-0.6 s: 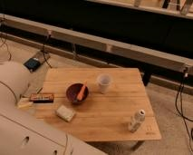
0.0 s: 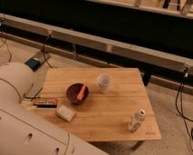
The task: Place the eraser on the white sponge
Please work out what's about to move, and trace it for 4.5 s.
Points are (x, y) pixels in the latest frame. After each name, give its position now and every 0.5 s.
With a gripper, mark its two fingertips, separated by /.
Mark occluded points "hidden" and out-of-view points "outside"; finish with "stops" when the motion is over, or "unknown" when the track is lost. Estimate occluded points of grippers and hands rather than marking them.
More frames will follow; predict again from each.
orange and black eraser: (46, 103) (50, 106) (54, 109) (58, 110) (61, 111) (62, 111) (63, 112) (62, 113) stops
robot's right gripper: (36, 109)/(35, 109) (41, 111)/(40, 111) (45, 115)/(44, 114) (49, 115)/(48, 115) (51, 116)/(50, 115) (53, 116)/(52, 115) (55, 121)/(50, 111) (56, 122)/(49, 111) (56, 122)/(49, 111) (54, 121)/(46, 108)

